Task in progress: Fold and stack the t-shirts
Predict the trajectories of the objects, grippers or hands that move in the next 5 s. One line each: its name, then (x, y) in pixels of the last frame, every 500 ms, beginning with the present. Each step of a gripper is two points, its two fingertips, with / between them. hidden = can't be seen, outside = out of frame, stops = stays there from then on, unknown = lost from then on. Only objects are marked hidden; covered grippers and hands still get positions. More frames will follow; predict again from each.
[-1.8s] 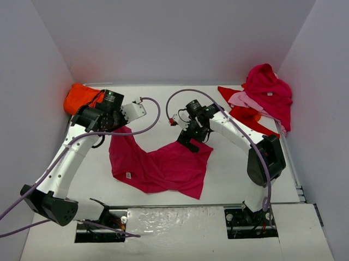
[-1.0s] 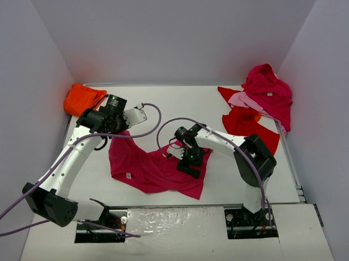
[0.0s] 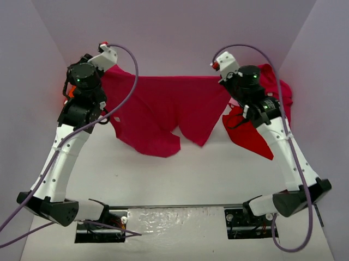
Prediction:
magenta t-shirt: (163, 108) (152, 98) (146, 129) (159, 148) (166, 140) (166, 135) (164, 141) stops
left gripper: (101, 75)/(104, 76) (64, 74)/(66, 75) (37, 84)/(39, 85) (100, 94)/(102, 95) (130, 93)/(132, 93) (129, 92)/(131, 93) (123, 112)/(125, 112) (118, 114)/(130, 106) (125, 108)/(141, 97) (132, 111)/(147, 99) (129, 114)/(137, 108)
right gripper: (220, 83)/(221, 80) (238, 83)/(239, 81) (263, 87)/(264, 84) (234, 101)/(235, 99) (220, 106)/(222, 104) (216, 104)/(218, 103) (214, 124)/(219, 117) (217, 122)/(223, 115) (214, 117)/(219, 113) (209, 119)/(215, 114) (209, 121)/(213, 118)

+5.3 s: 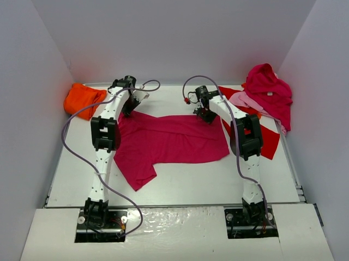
magenta t-shirt: (162, 142) (157, 140) (154, 140) (145, 137) (137, 135) (137, 135) (137, 135) (144, 137) (153, 139) stops
left gripper: (126, 115)/(128, 115) (118, 113)/(120, 113) (114, 113)/(116, 113) (101, 111)/(103, 111) (91, 103)/(98, 104) (94, 105)/(108, 110) (95, 126)/(111, 134) (97, 134)/(113, 143) (99, 133)/(114, 143) (100, 132)/(109, 140) (99, 133)/(101, 134)
right gripper: (209, 123)/(212, 121) (209, 126)/(211, 125) (211, 128)/(213, 126) (221, 129)/(223, 128) (221, 127)/(224, 124) (206, 127)/(213, 120) (200, 137)/(205, 131) (218, 151)/(220, 148) (234, 151)/(237, 146) (227, 136)/(233, 129) (226, 137)/(233, 129)

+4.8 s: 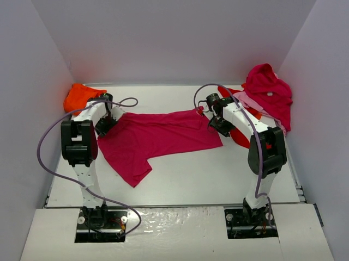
left gripper: (101, 135)/(103, 136) (94, 130)/(96, 131) (96, 125)/(98, 126) (99, 127)/(101, 128) (102, 129)/(104, 130) (101, 129)/(103, 130) (100, 130)/(103, 131) (100, 131)/(102, 131) (98, 129)/(100, 130) stops
right gripper: (227, 136)/(233, 129) (226, 138)/(233, 129) (203, 132)/(208, 125) (196, 136)/(200, 127) (189, 139)/(194, 129) (189, 139)/(194, 128) (190, 139)/(194, 128) (191, 139)/(196, 127) (197, 135)/(203, 120) (199, 139)/(206, 124) (200, 140)/(207, 125)

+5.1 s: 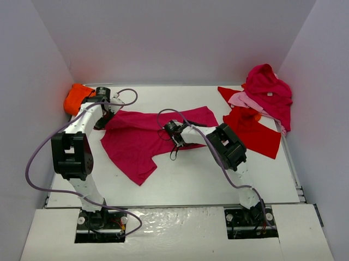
magenta t-shirt: (155, 137) (154, 138) (154, 137) (154, 137) (153, 129) (155, 111) (186, 110) (251, 144) (267, 149) (232, 151) (179, 149)
red t-shirt: (250, 126) (250, 126) (250, 126) (250, 126) (250, 126) (250, 126) (250, 126) (250, 126) (249, 125) (244, 124) (240, 122)
left gripper: (98, 129)/(100, 129) (98, 130)/(100, 130) (98, 131)/(100, 132) (98, 131)/(100, 132) (96, 109)/(99, 110) (89, 81)/(92, 81) (76, 85)/(78, 85) outside (40, 109)/(62, 113) (81, 110)/(94, 113) (77, 117)/(89, 120)
right gripper: (200, 141)/(207, 126) (197, 143)/(203, 128) (195, 137)/(201, 123) (194, 134)/(197, 126) (195, 112)/(197, 109) (207, 80)/(209, 78) (247, 79)/(249, 77) (275, 93)/(278, 92) (238, 96)/(240, 94) (201, 102)/(202, 100) (188, 90)/(189, 88)

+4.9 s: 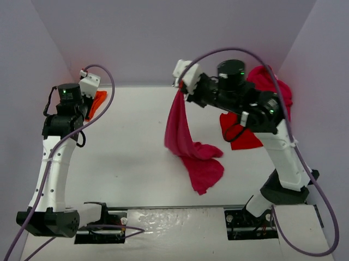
magenta t-shirt: (192, 150) (159, 148) (169, 146) (174, 144) (174, 144) (174, 144) (174, 144) (163, 142) (150, 139) (143, 141) (138, 144)
left gripper: (77, 117)/(88, 120) (82, 117)/(93, 121) (95, 119)/(108, 125) (112, 125)/(124, 133) (134, 138)/(143, 148) (136, 140)/(145, 150) (142, 151)/(145, 153) (134, 128)/(136, 129) (124, 100)/(126, 102) (121, 101)/(123, 102) (119, 107)/(122, 108)
right gripper: (184, 91)/(185, 89) (195, 87)/(199, 87) (199, 80)/(213, 86) (205, 74)/(224, 84) (213, 69)/(232, 83) (212, 73)/(231, 87) (212, 74)/(231, 88) (198, 93)/(216, 89) (182, 114)/(198, 89) (163, 123)/(179, 109) (143, 130)/(158, 134)

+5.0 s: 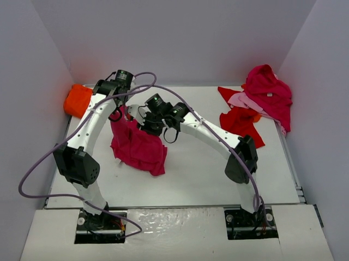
magenta t-shirt: (138, 144) (138, 143) (143, 139) (121, 141) (112, 145) (113, 145) (113, 145) (117, 147) (131, 154) (144, 162) (148, 164)
left gripper: (119, 107)/(122, 108) (117, 110)/(119, 111) (108, 116)/(110, 117) (71, 127)/(73, 128) (70, 136)/(73, 137) (74, 140)/(76, 141) (75, 142)/(77, 144) (77, 146)/(79, 147) (77, 147)/(79, 148) stops
right gripper: (143, 130)/(158, 134) (148, 144)/(154, 143) (179, 144)/(181, 141) (229, 145)/(231, 143) (202, 126)/(207, 118) (163, 154)/(165, 143) (153, 155)/(154, 150) (146, 156)/(150, 153) (154, 145)/(166, 146) (162, 134)/(182, 138) (148, 124)/(170, 129)

